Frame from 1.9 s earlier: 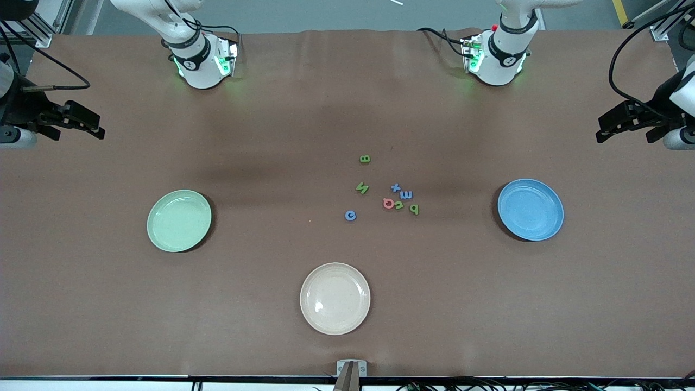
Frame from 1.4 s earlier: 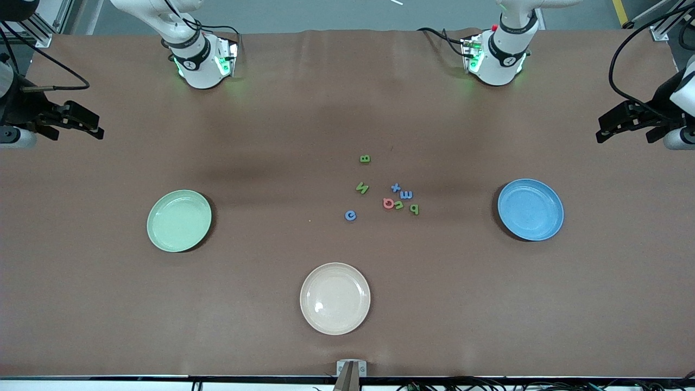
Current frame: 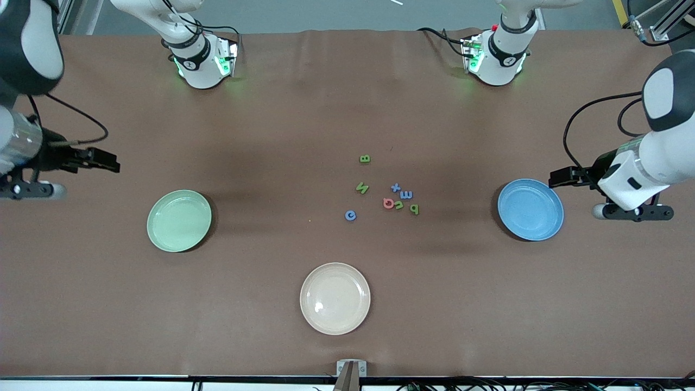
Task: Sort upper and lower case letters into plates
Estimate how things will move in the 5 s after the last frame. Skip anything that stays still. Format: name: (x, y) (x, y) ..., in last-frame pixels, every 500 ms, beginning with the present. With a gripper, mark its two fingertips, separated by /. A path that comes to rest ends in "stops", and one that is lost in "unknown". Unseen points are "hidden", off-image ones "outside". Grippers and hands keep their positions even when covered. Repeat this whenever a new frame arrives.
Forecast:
robot's left gripper: (551, 185)/(588, 186) (544, 186)/(581, 190) (486, 190)/(521, 186) (431, 205)/(459, 202) (412, 209)/(437, 207) (410, 210)/(434, 209) (405, 212)/(428, 211) stops
robot's right gripper: (80, 170)/(118, 169) (129, 177)/(163, 186) (237, 189)/(264, 206) (294, 190)/(315, 209) (317, 193)/(335, 214) (330, 204)/(347, 226) (339, 207)/(354, 226) (346, 210)/(354, 220) (339, 219)/(346, 226) (270, 217)/(279, 223) (214, 201)/(223, 205)

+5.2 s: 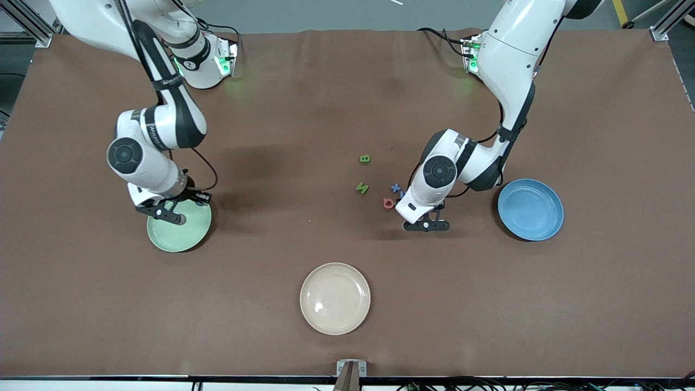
robot's left gripper: (407, 212)/(422, 212) (409, 212)/(417, 212) (410, 212)/(419, 211) (448, 207)/(457, 207) (511, 203)/(520, 205) (543, 201)/(552, 203) (536, 204)/(544, 207) (534, 205)/(543, 207) (533, 204)/(542, 207) (510, 202)/(539, 212) (477, 202)/(507, 208)
robot's right gripper: (195, 199)/(204, 202) (177, 199)/(186, 201) (182, 200)/(191, 202) (177, 203)/(197, 207) (210, 191)/(236, 202) (292, 174)/(317, 187) (329, 181)/(352, 195) (344, 182)/(365, 198) (351, 183)/(365, 193) (356, 186)/(363, 191) (311, 210)/(319, 216)

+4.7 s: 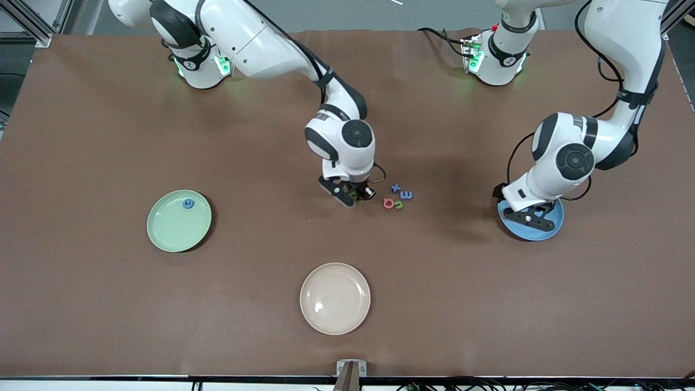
green letter N: (355, 193) hidden hidden hidden hidden (174, 214) stops
robot's left gripper: (499, 201)/(529, 210) (464, 201)/(494, 206) (432, 203)/(461, 204) (408, 207)/(436, 205) (402, 206)/(429, 204) (398, 209)/(425, 206) (397, 207)/(424, 204) (394, 203)/(421, 199) (385, 199)/(411, 191) (389, 192)/(415, 184) (390, 192)/(415, 184)
robot's right gripper: (350, 192)/(358, 198) (273, 212)/(282, 217) (186, 210)/(196, 213) (156, 209)/(166, 210) (165, 212)/(175, 213) (159, 211)/(180, 214) (202, 198)/(229, 207) (258, 181)/(282, 195) (296, 167)/(317, 184) (329, 156)/(345, 176) (342, 151)/(353, 173)

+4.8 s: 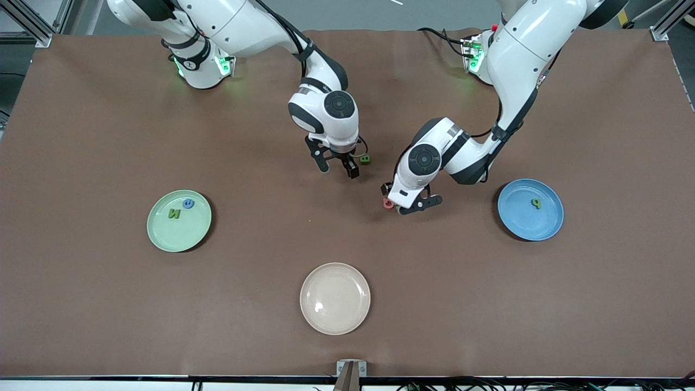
green letter B: (365, 159) (365, 159) (365, 159) (365, 159) (365, 159) hidden hidden hidden hidden (201, 215) (202, 215)
robot's left gripper: (390, 192)/(415, 184) (389, 192)/(414, 184) (389, 192)/(411, 185) (387, 192)/(407, 185) (387, 191)/(401, 187) (390, 190)/(397, 188) (392, 192)/(399, 190) (416, 190)/(424, 188) (460, 188)/(469, 188) (488, 190)/(496, 191) (529, 193)/(538, 194)
robot's right gripper: (338, 152)/(350, 174) (348, 151)/(357, 174) (357, 150)/(366, 170) (364, 155)/(367, 163) (357, 165)/(360, 171) (311, 193)/(316, 199) (234, 204)/(241, 209) (197, 211)/(204, 214) (194, 212)/(201, 215) (190, 210)/(207, 217) (163, 203)/(191, 214)

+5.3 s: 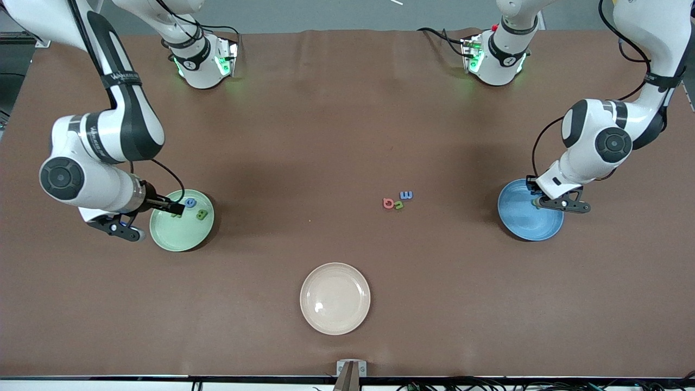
robot's left gripper: (532, 193)/(541, 194) (523, 195)/(531, 196) (521, 194)/(532, 196) (516, 195)/(540, 199) (470, 193)/(500, 194) (413, 191)/(442, 189) (407, 195)/(435, 192) (397, 198)/(424, 194) (393, 197)/(420, 194) (397, 200)/(424, 196) (398, 200)/(421, 197)
robot's right gripper: (149, 197)/(179, 208) (144, 194)/(175, 204) (139, 196)/(171, 203) (138, 201)/(171, 207) (145, 196)/(177, 203) (136, 172)/(168, 181) (219, 162)/(243, 184) (297, 175)/(306, 203) (321, 188)/(328, 215) (326, 196)/(333, 224) (333, 193)/(340, 221)

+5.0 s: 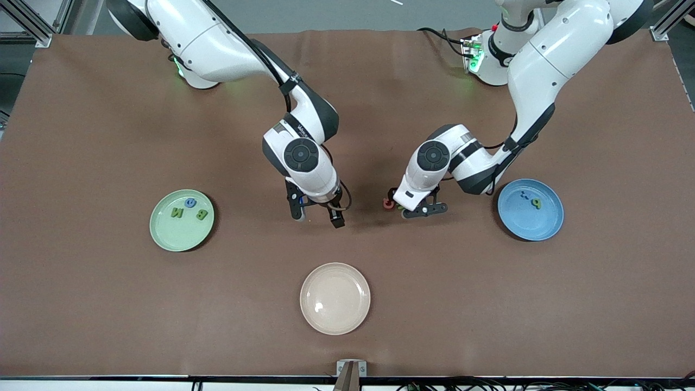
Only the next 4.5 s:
robot's left gripper: (398, 201)/(421, 197) (399, 201)/(420, 197) (393, 202)/(420, 196) (395, 196)/(420, 190) (398, 197)/(417, 192) (402, 196)/(413, 193) (406, 201)/(418, 198) (435, 198)/(447, 197) (477, 193)/(490, 193) (502, 196)/(515, 198)
robot's right gripper: (333, 193)/(340, 220) (335, 192)/(342, 219) (344, 191)/(350, 218) (360, 193)/(364, 220) (362, 193)/(366, 219) (363, 193)/(366, 219) (367, 192)/(370, 219) (374, 192)/(377, 218) (386, 182)/(390, 206) (386, 185)/(389, 209)

